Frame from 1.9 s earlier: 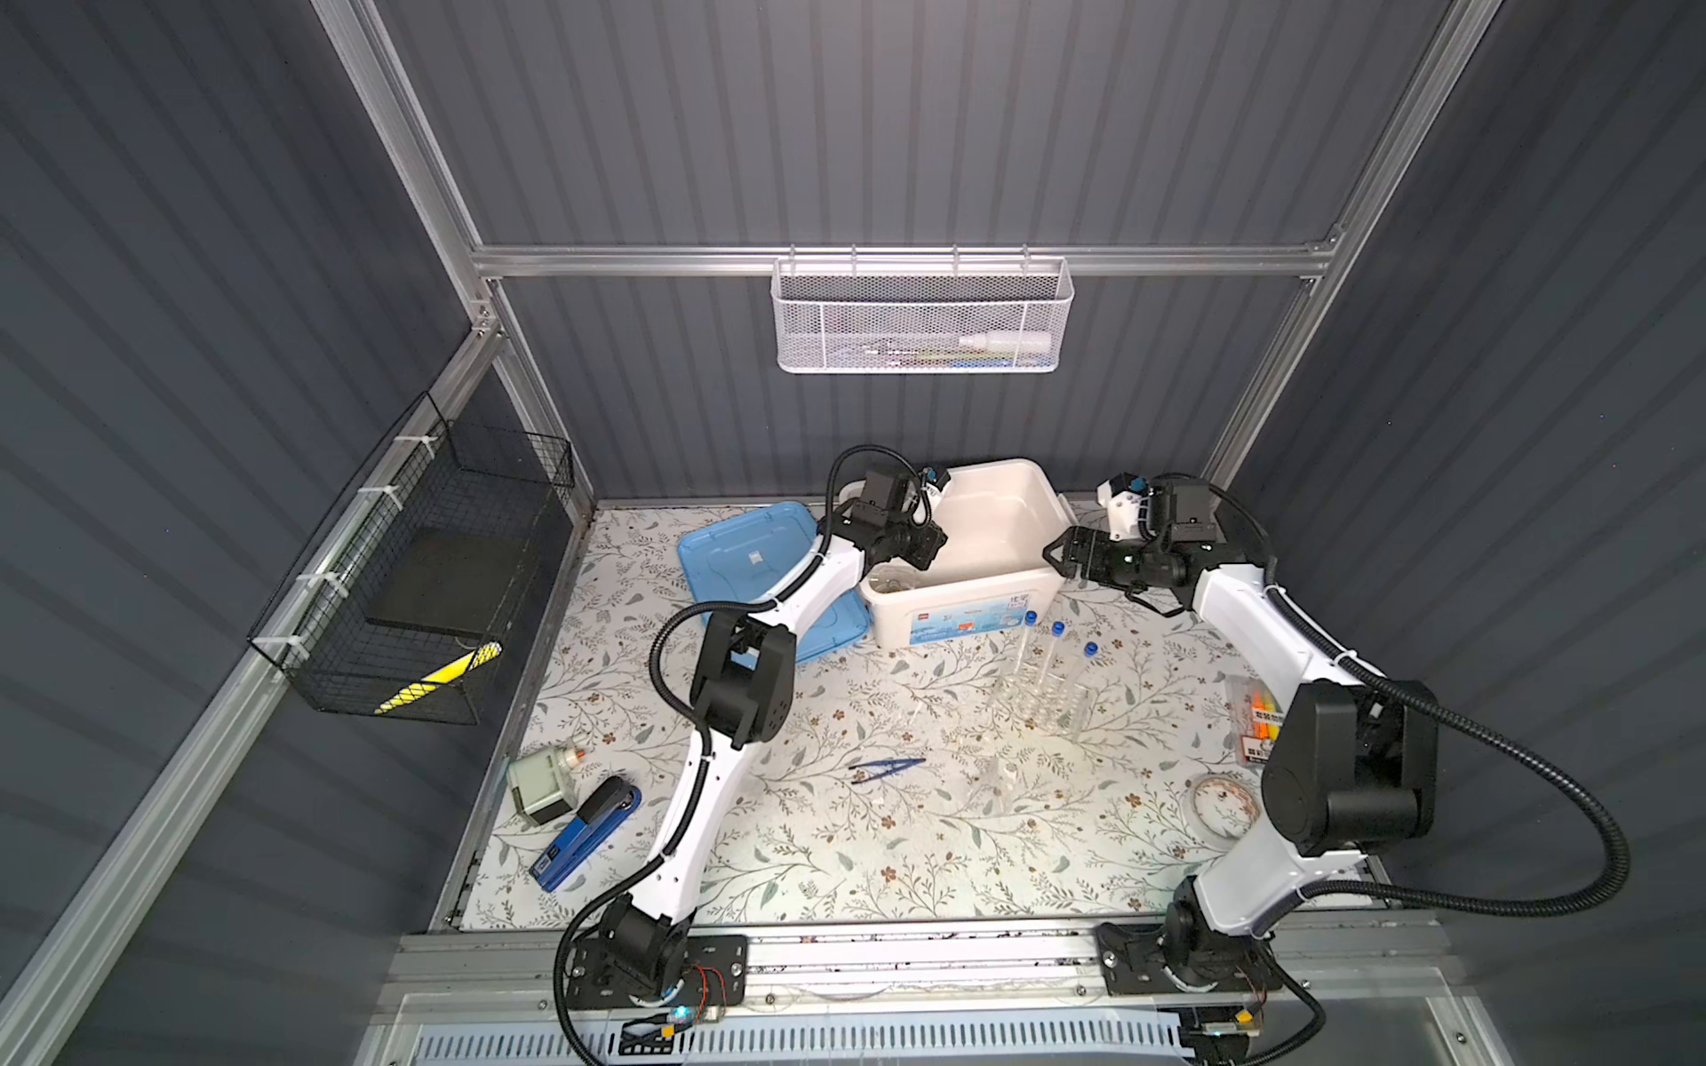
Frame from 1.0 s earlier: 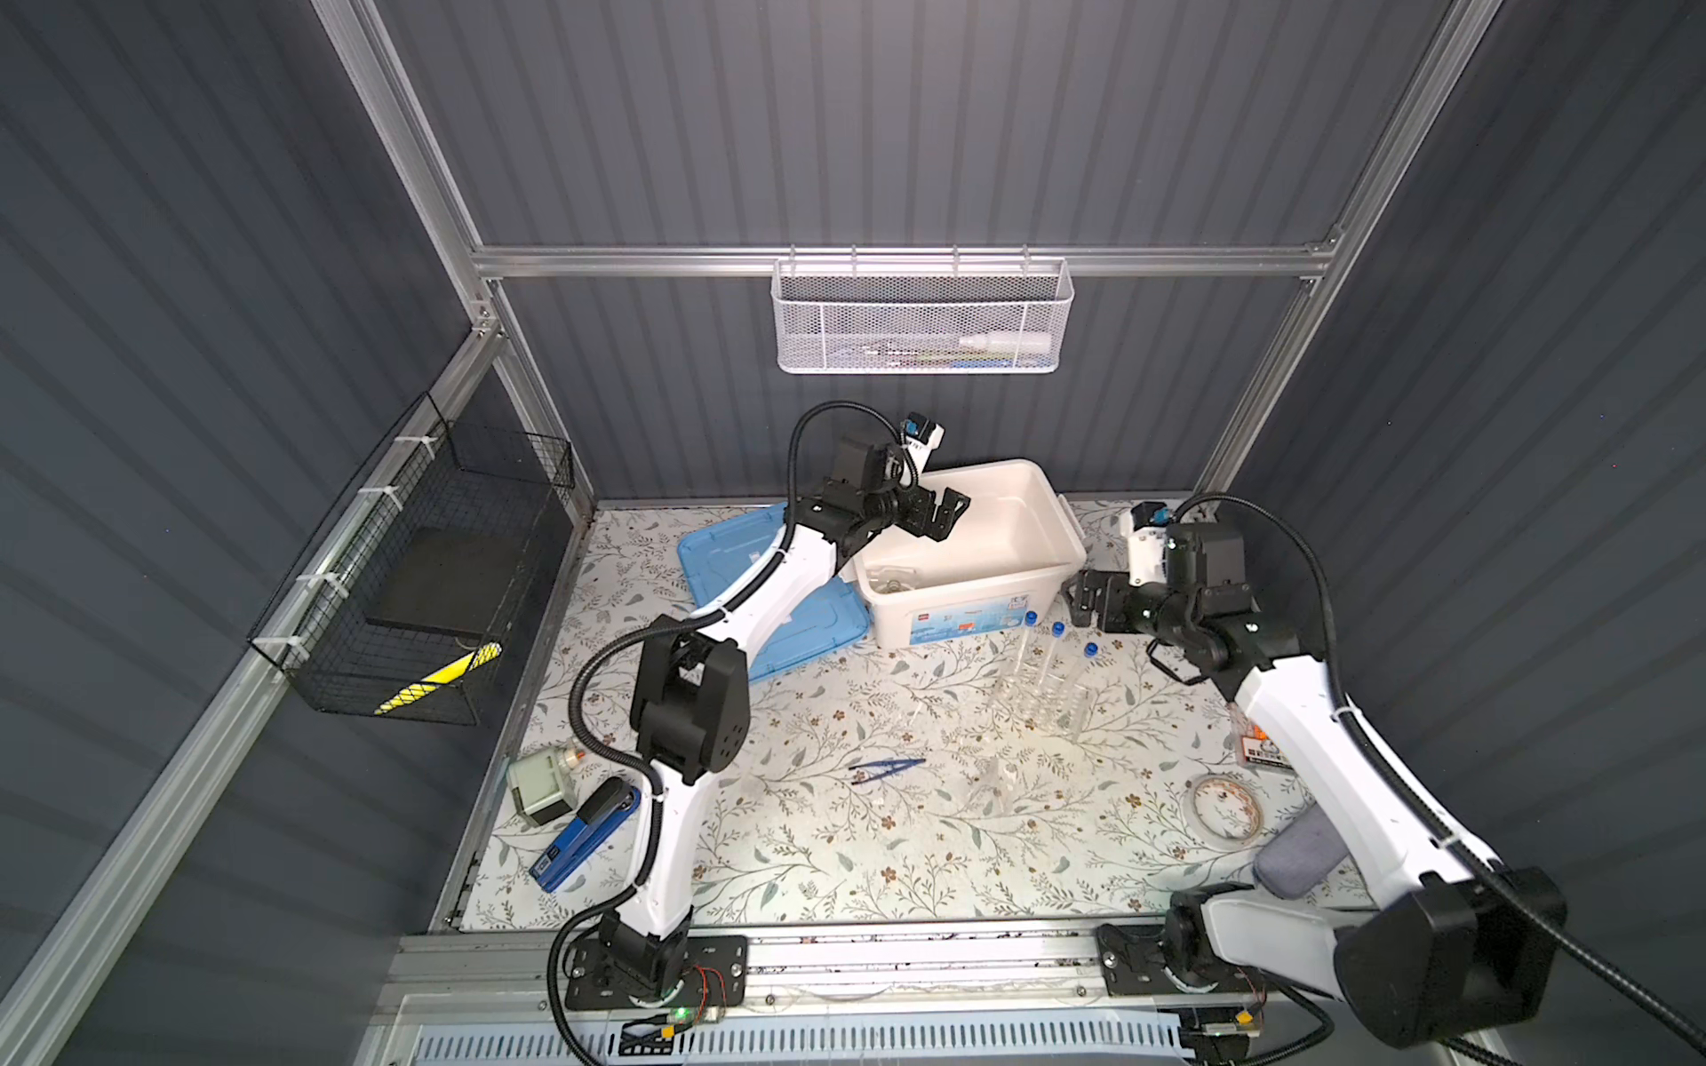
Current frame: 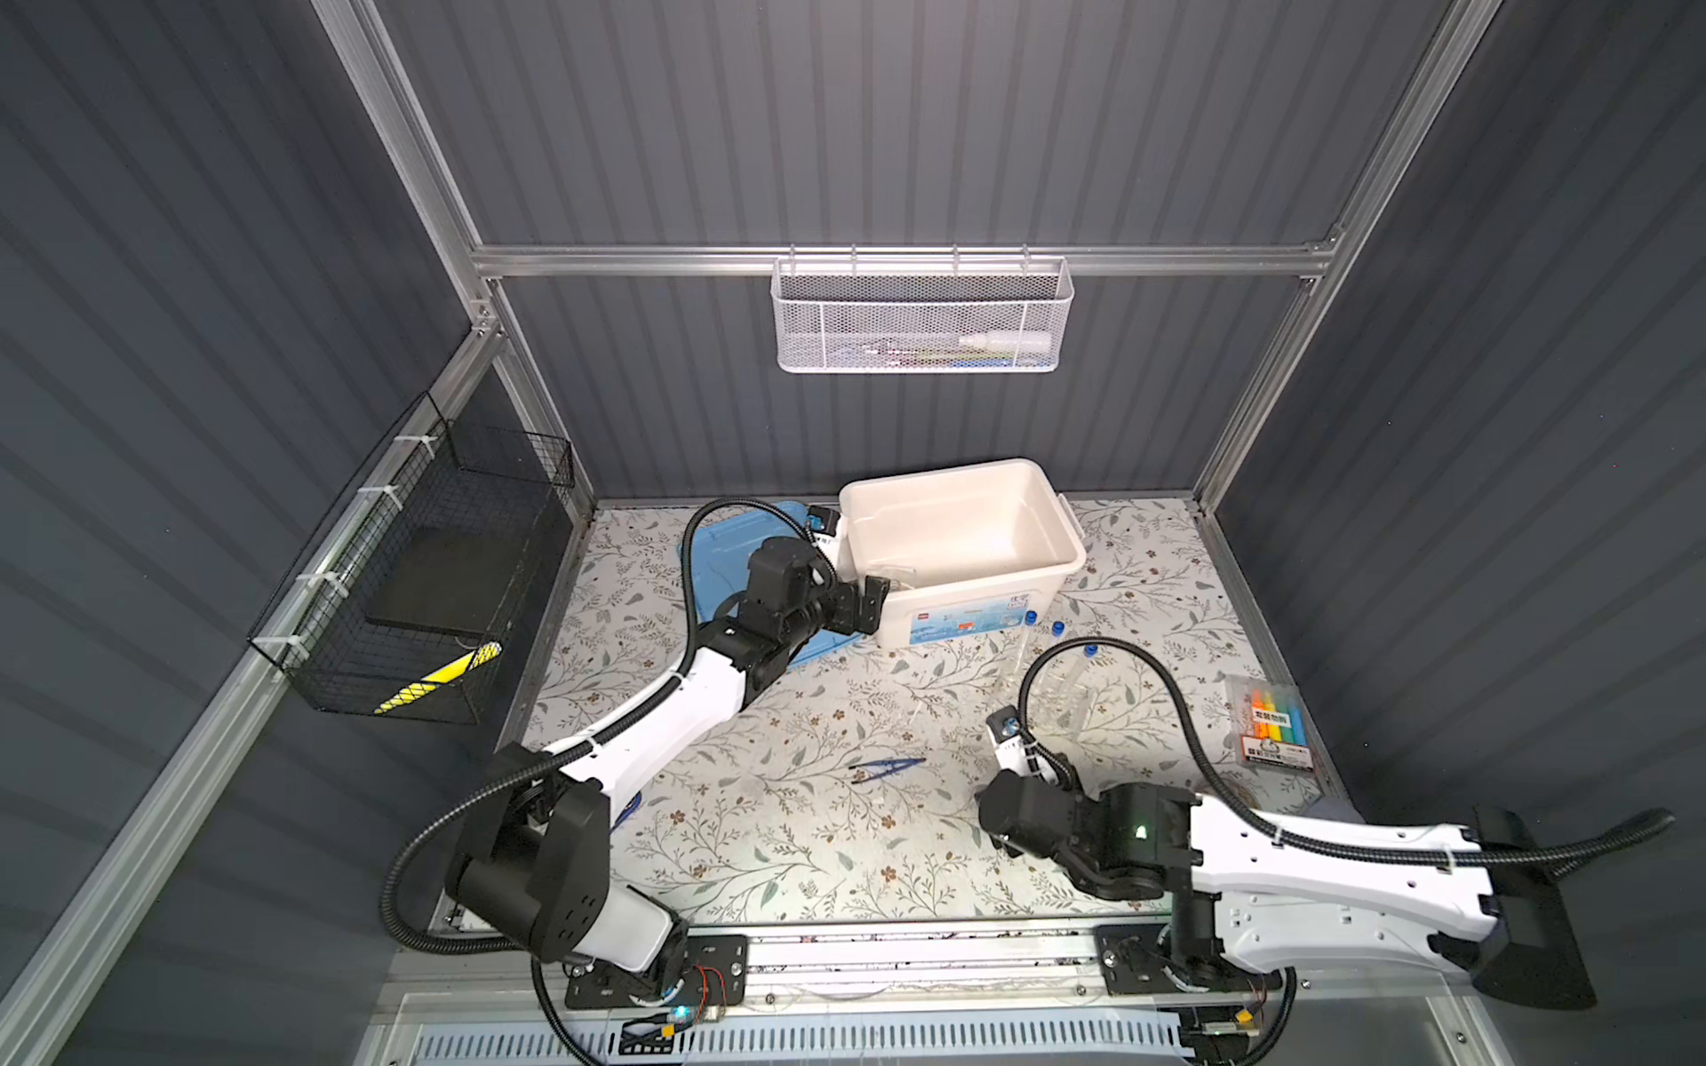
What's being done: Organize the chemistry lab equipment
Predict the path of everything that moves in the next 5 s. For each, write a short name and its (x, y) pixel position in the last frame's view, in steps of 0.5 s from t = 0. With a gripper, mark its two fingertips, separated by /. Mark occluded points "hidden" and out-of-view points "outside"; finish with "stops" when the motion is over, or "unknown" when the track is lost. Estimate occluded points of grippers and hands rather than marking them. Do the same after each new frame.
clear glass flask: (986, 784) (986, 784) (986, 784) (986, 784) hidden hidden hidden hidden (993, 588) (1000, 537) (996, 526)
robot's left gripper: (828, 570)/(888, 585) (808, 615)/(869, 626) (807, 621)/(867, 632) (806, 627)/(866, 637) (805, 631)/(865, 641) (804, 632)/(864, 642) (801, 650)/(861, 661) (800, 668)/(860, 682) (827, 689)/(885, 714) (837, 726)/(890, 758) (847, 739)/(895, 774)
robot's right gripper: (982, 788)/(1031, 765) (995, 817)/(1030, 800) (993, 799)/(1024, 788) (990, 792)/(1014, 782) (996, 783)/(1007, 778) (999, 774)/(1003, 772) (982, 759)/(986, 758) (964, 683)/(968, 681) (992, 586)/(998, 584) (1017, 534)/(1023, 534) (1006, 531)/(1010, 531)

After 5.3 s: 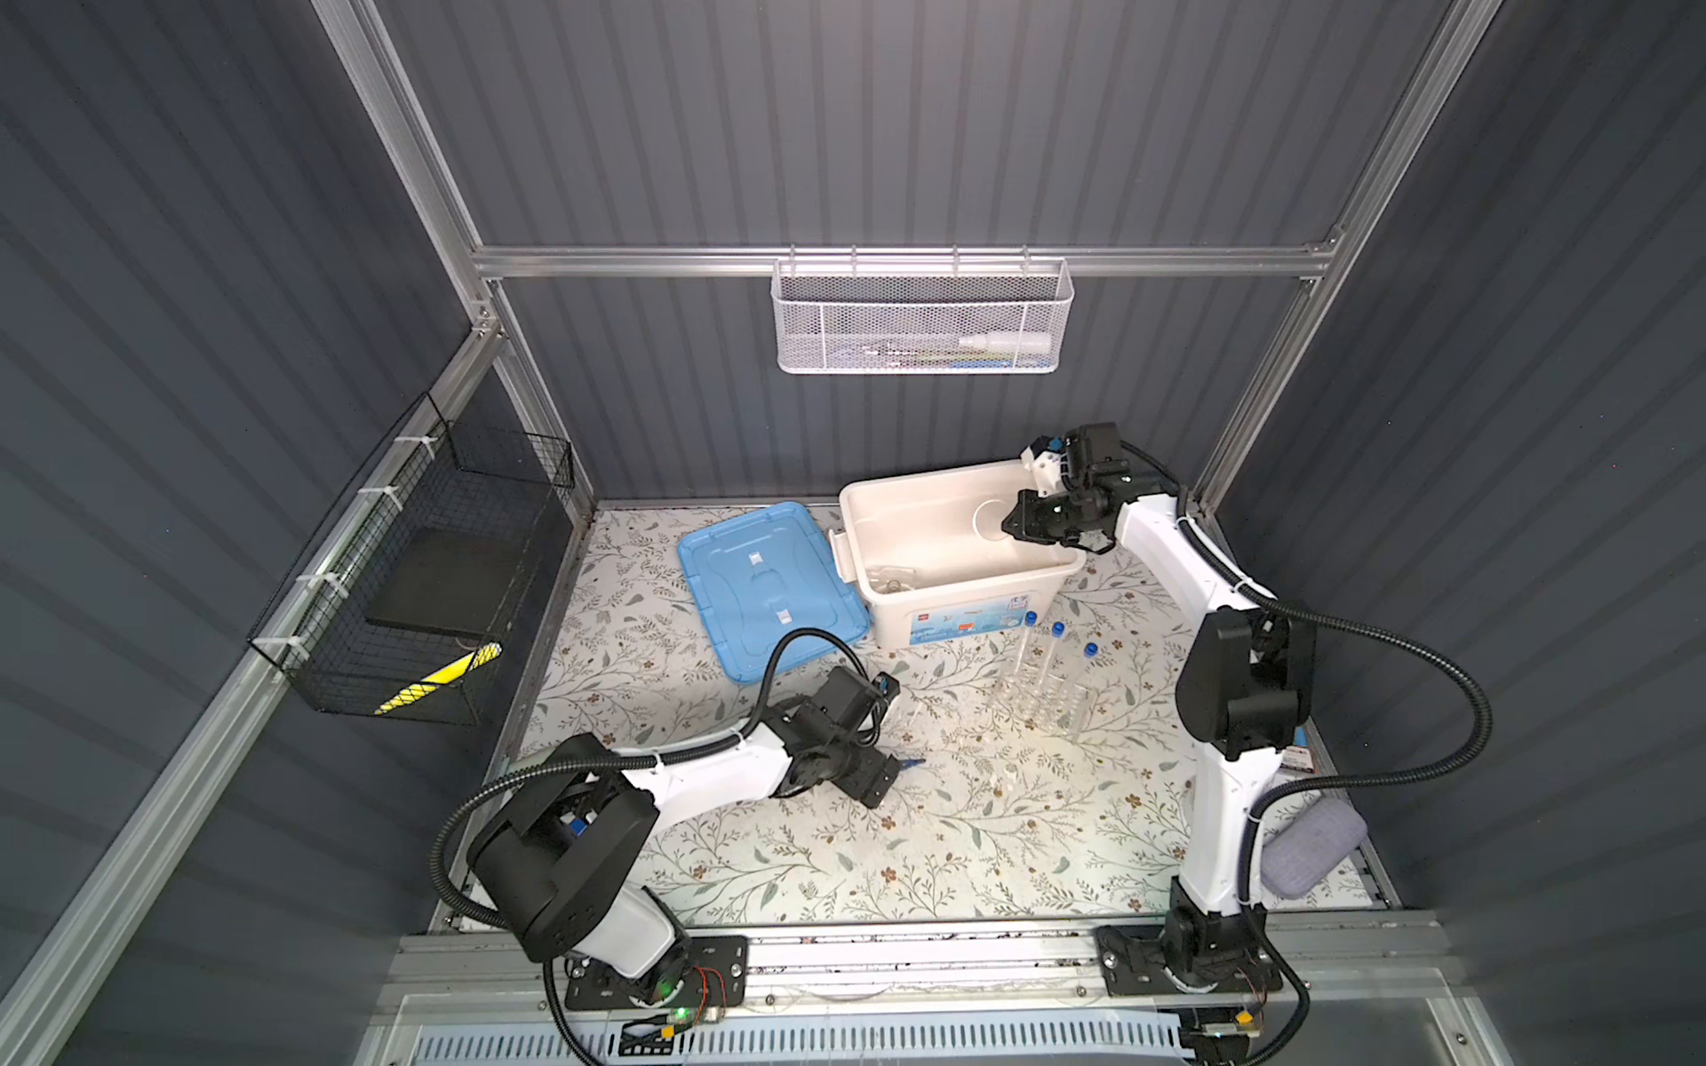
blue tweezers: (885, 768) (885, 768) (885, 768) (885, 768) (885, 768) (885, 768) hidden hidden hidden (920, 690) (965, 616)
clear glass flask: (994, 520) (988, 528) (981, 537) (975, 546) (972, 557) (970, 563) (970, 566) (970, 568) (970, 568) (970, 568) hidden
robot's left gripper: (848, 745)/(894, 780) (847, 745)/(891, 778) (849, 749)/(892, 780) (851, 755)/(892, 785) (857, 754)/(894, 782) (864, 755)/(896, 778) (876, 763)/(891, 774) (883, 765)/(890, 769) (887, 755)/(892, 758) (912, 707)/(916, 709) (960, 620)/(964, 623)
robot's right gripper: (1001, 527)/(1004, 527) (993, 537)/(997, 538) (985, 546)/(988, 547) (978, 545)/(983, 546) (975, 554)/(984, 557) (968, 553)/(993, 561) (963, 528)/(997, 540) (964, 524)/(1004, 537) (979, 520)/(1020, 530) (1030, 527)/(1073, 536) (1065, 533)/(1108, 545)

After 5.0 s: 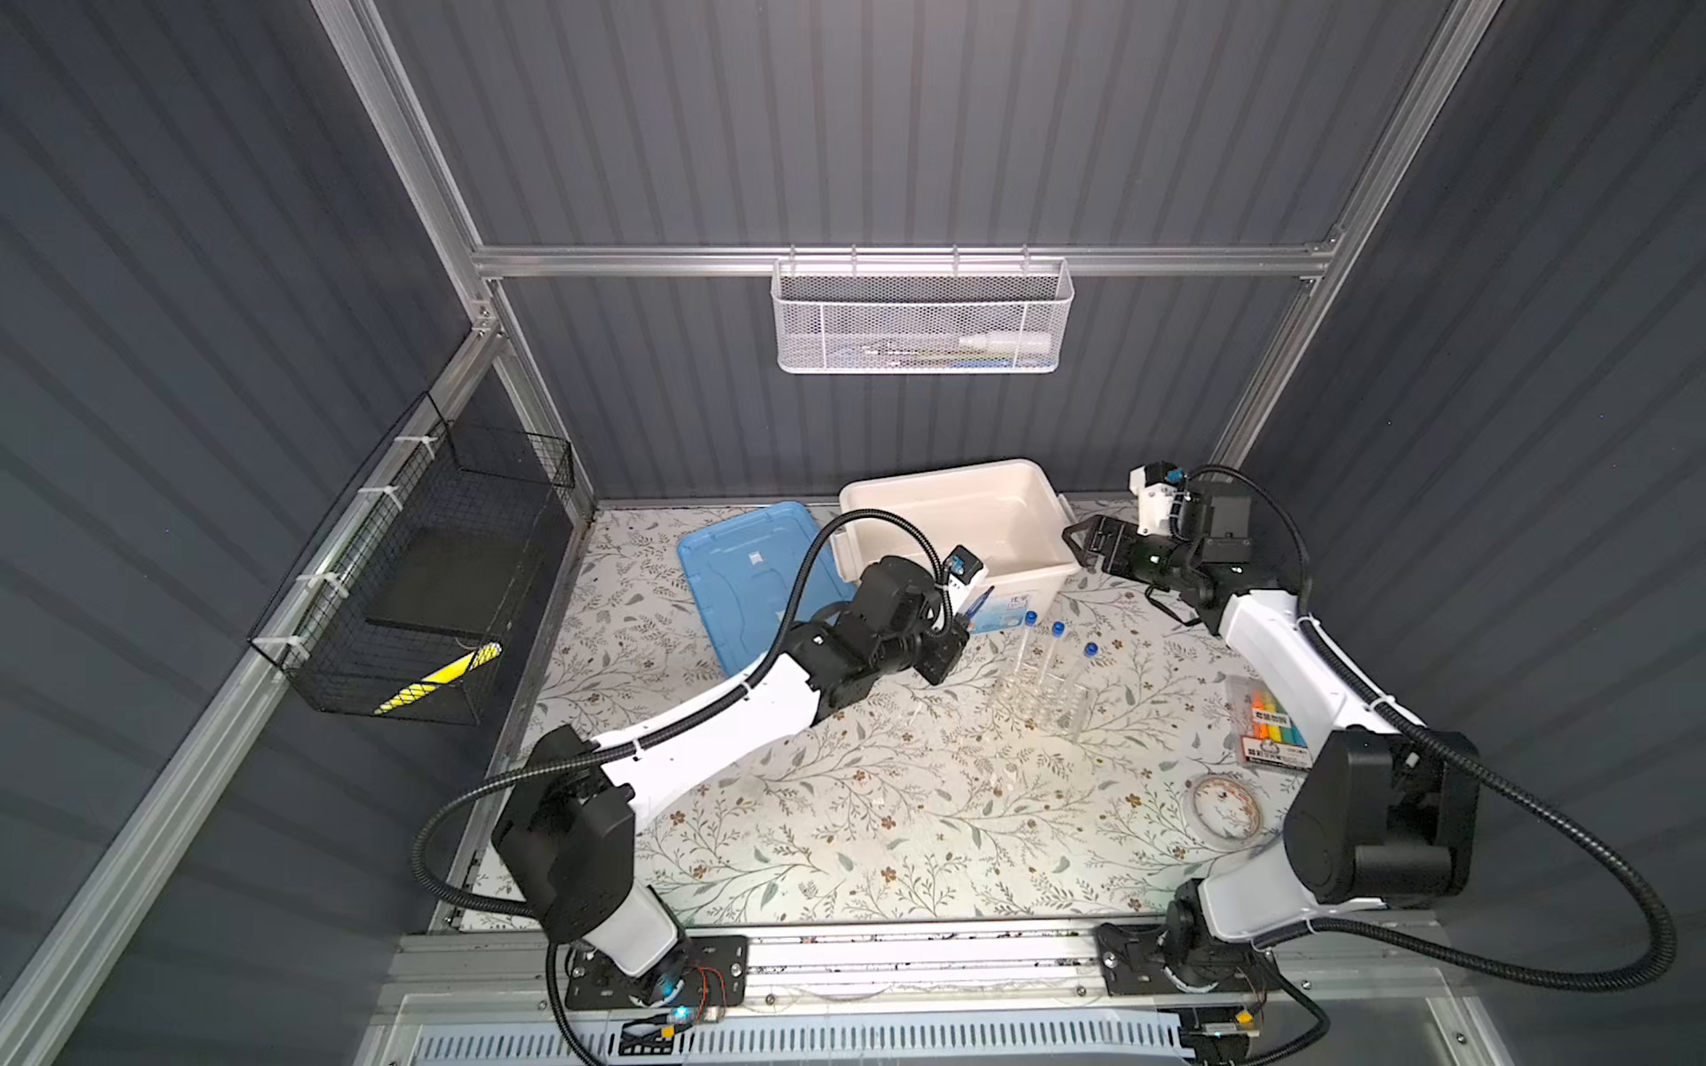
white plastic bin: (962, 552) (962, 552) (962, 552) (962, 552) (962, 552) (962, 552) (959, 558) (954, 564) (937, 565) stops
blue tweezers: (965, 616) (986, 538) (1008, 533) (1000, 545) (994, 560) hidden hidden hidden hidden hidden hidden
robot's left gripper: (960, 620)/(964, 623) (983, 548)/(986, 551) (1002, 537)/(1005, 539) (988, 541)/(991, 543) (987, 563)/(990, 566) (981, 579)/(986, 585) (975, 581)/(993, 599) (971, 549)/(1003, 578) (914, 506)/(966, 535) (741, 551)/(803, 546) (653, 620)/(707, 598)
robot's right gripper: (1065, 533)/(1109, 545) (1061, 545)/(1099, 558) (1056, 546)/(1088, 558) (1053, 552)/(1078, 561) (1051, 554)/(1074, 564) (1050, 554)/(1074, 564) (1047, 556)/(1070, 567) (1042, 546)/(1064, 557) (1024, 539)/(1046, 549) stops

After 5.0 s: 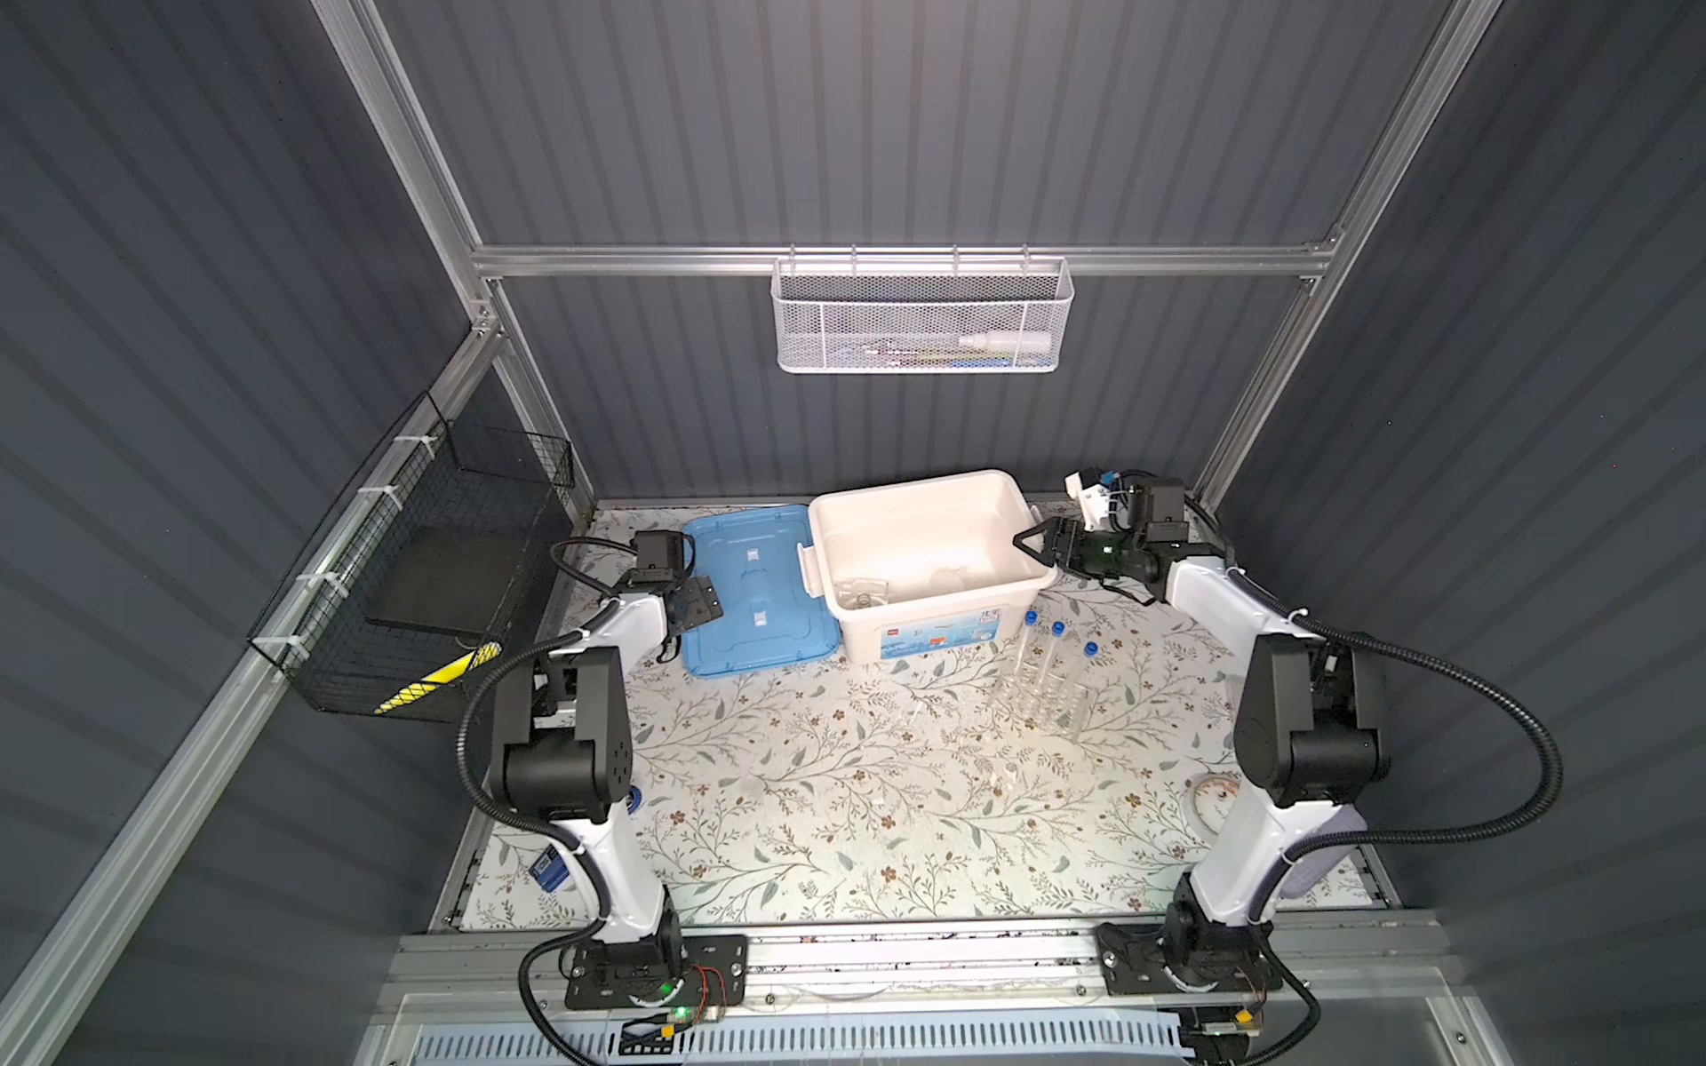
blue plastic lid: (760, 589) (760, 589) (760, 589) (754, 594) (748, 599) (742, 601) (731, 596) (721, 585) (715, 553) (741, 530) (819, 526)
robot's left gripper: (653, 624)/(706, 602) (665, 623)/(691, 612) (678, 625)/(685, 623) (685, 636)/(685, 636) (672, 635)/(672, 635) (662, 636)/(662, 636) (647, 640)/(648, 640) (634, 628)/(634, 628) (615, 602)/(615, 602) (648, 577)/(648, 577) (741, 560)/(741, 560)
robot's right gripper: (1012, 542)/(1035, 551) (1012, 542)/(1036, 551) (1012, 543)/(1036, 551) (1013, 544)/(1037, 552) (1015, 546)/(1043, 555) (1020, 546)/(1050, 556) (1023, 550)/(1053, 560) (1024, 552)/(1056, 561) (1022, 551)/(1052, 560) (991, 547)/(1014, 553) (974, 540)/(990, 549)

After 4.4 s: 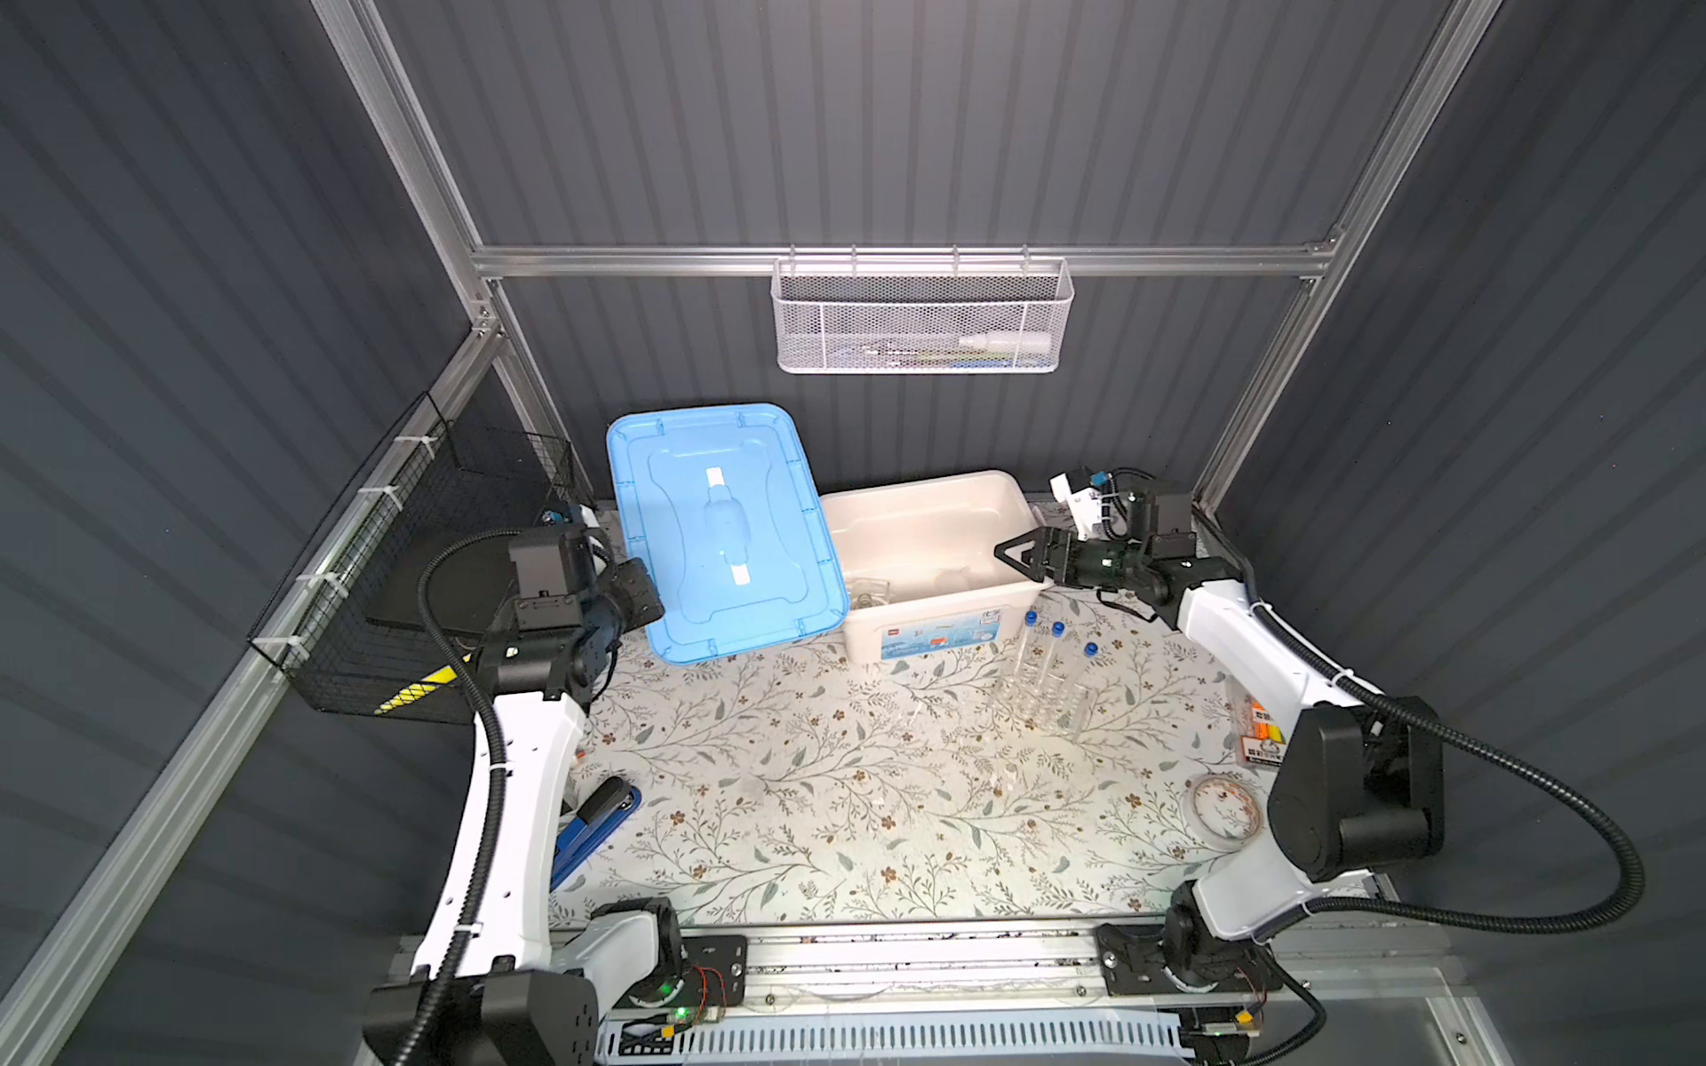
blue plastic lid: (725, 530) (803, 527) (861, 518) (886, 505) (902, 502) (909, 498) (925, 492) (956, 480) (977, 457) (957, 445) (919, 462)
robot's left gripper: (637, 582)/(638, 582) (721, 562)/(722, 562) (776, 553)/(776, 553) (794, 542)/(794, 542) (814, 540)/(815, 539) (822, 539)/(824, 538) (809, 528)/(843, 519) (777, 527)/(838, 516) (774, 533)/(835, 523) (768, 531)/(829, 519) (746, 527)/(794, 501)
robot's right gripper: (996, 552)/(1021, 557) (975, 544)/(993, 551) (968, 540)/(981, 551) (958, 540)/(969, 551) (960, 534)/(967, 543) (962, 538)/(966, 542) (978, 531)/(981, 534) (1008, 528)/(1012, 530) (1042, 501)/(1050, 500) (1020, 505)/(1030, 499) (991, 523)/(1000, 514)

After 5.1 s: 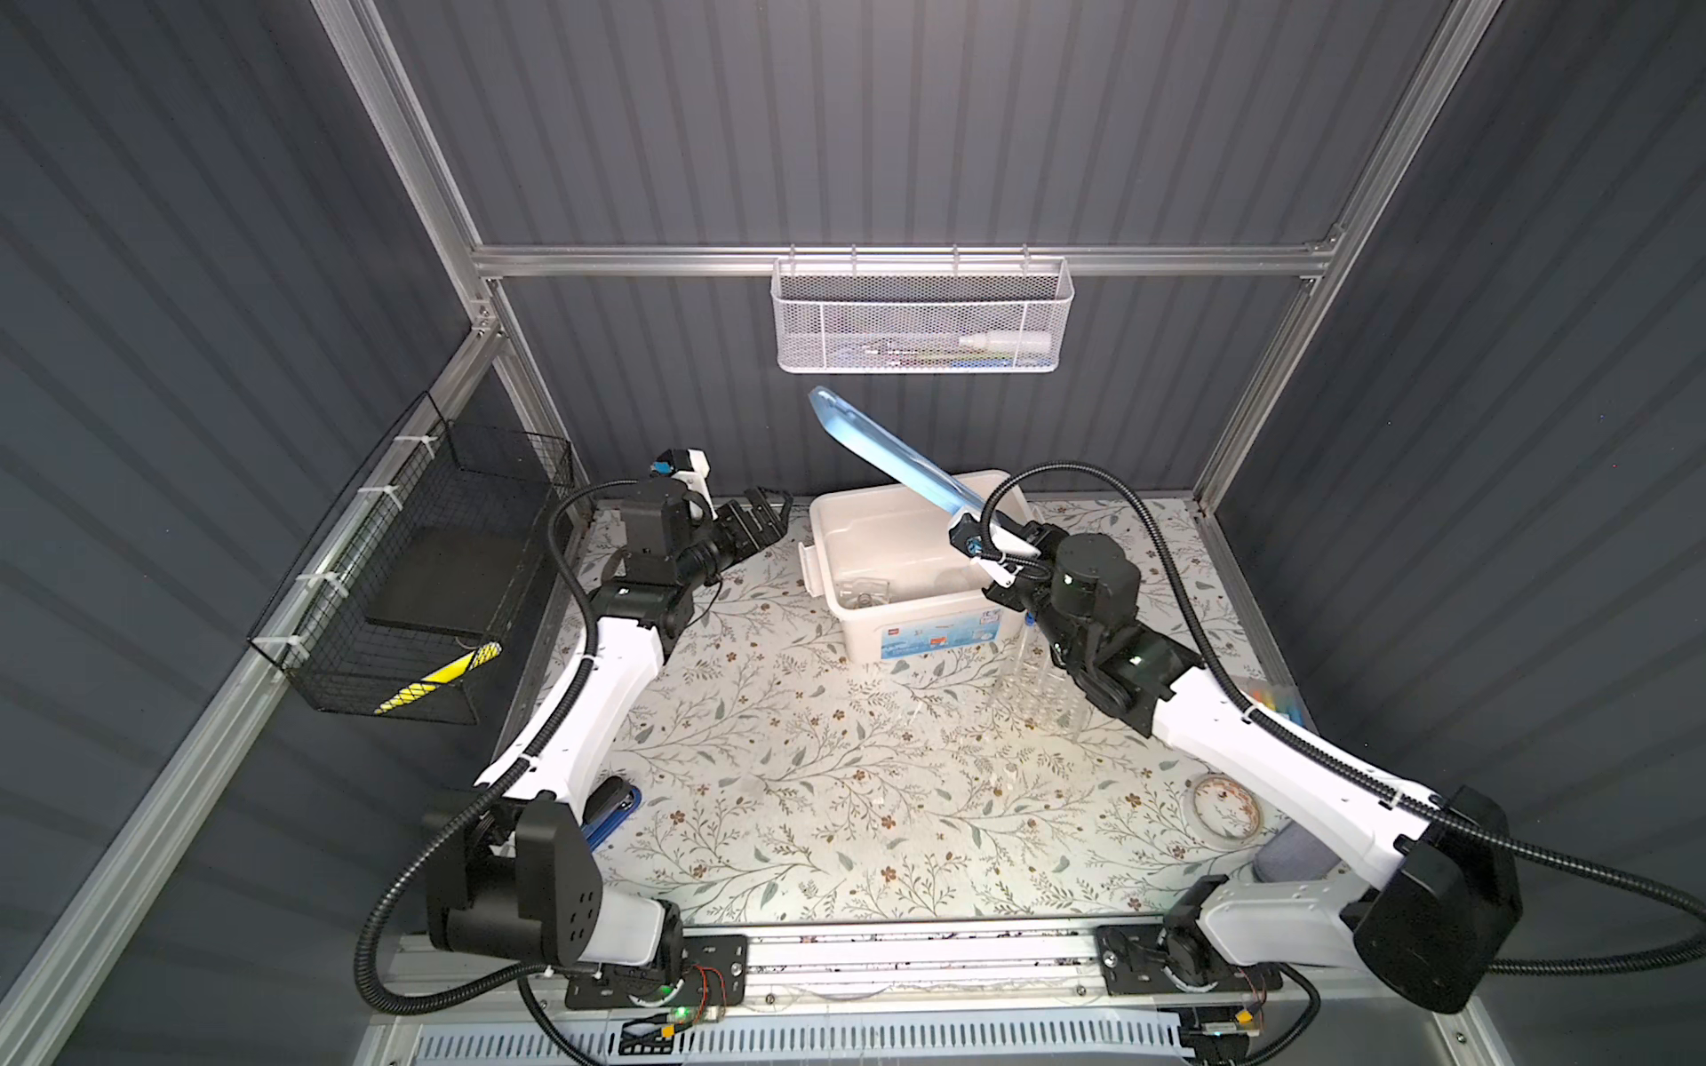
blue plastic lid: (912, 466) (918, 495) (915, 514) (910, 523) (912, 528) (913, 528) (912, 522) (912, 519) (924, 516) (932, 513) (938, 517)
robot's left gripper: (746, 524)/(792, 497) (760, 511)/(796, 481) (769, 503)/(797, 471) (798, 518)/(821, 486) (815, 529)/(827, 512) (817, 541)/(825, 527) (817, 551)/(824, 541) (820, 555)/(826, 545) (842, 555)/(849, 545) stops
robot's right gripper: (990, 521)/(998, 513) (983, 535)/(988, 526) (975, 542)/(979, 533) (962, 548)/(966, 539) (955, 555)/(961, 539) (954, 579)/(965, 549) (971, 596)/(991, 553) (978, 594)/(1002, 548) (1000, 594)/(1031, 550) (1015, 570)/(1056, 531) (1044, 553)/(1092, 530)

